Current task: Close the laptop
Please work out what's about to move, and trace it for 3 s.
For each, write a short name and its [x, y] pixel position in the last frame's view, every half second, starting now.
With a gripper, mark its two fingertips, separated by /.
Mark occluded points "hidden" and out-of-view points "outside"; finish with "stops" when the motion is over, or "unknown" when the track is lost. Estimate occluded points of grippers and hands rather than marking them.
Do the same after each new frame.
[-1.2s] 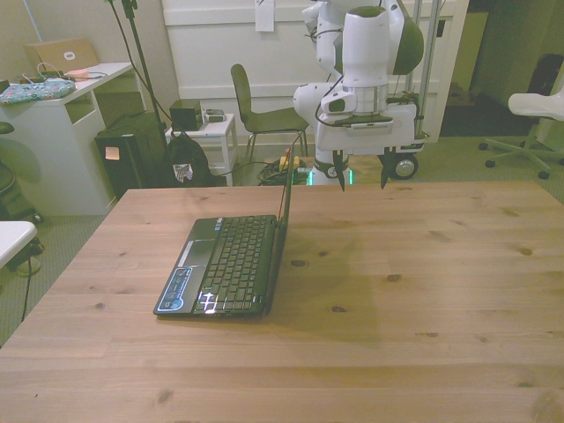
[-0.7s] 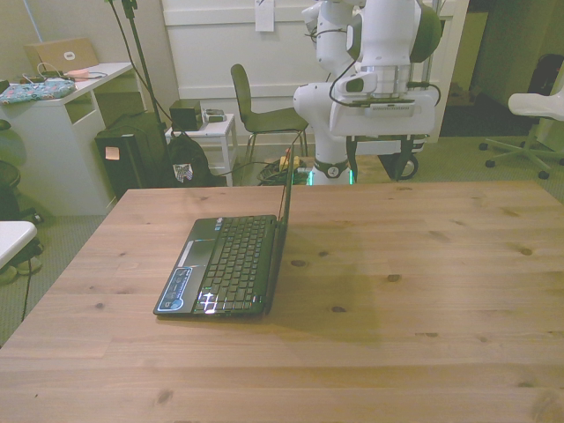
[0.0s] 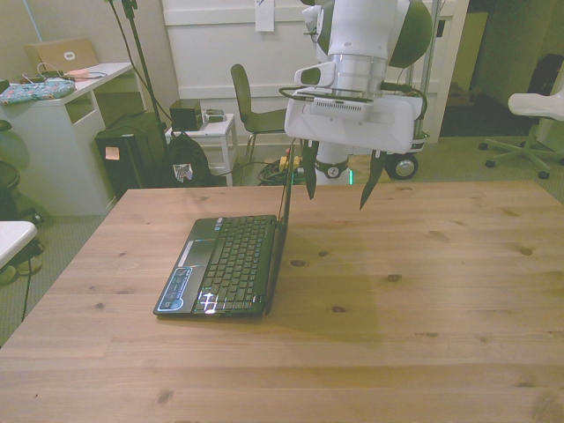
black laptop: [236, 252] [236, 252] [236, 252] [233, 252] [230, 253] [224, 256] [218, 261]
robot gripper: [311, 199]/[360, 209] [312, 198]/[357, 207] [321, 197]/[346, 202] [297, 193]/[312, 195] [273, 189]/[277, 189] [235, 210]/[239, 210] [201, 238]/[204, 239]

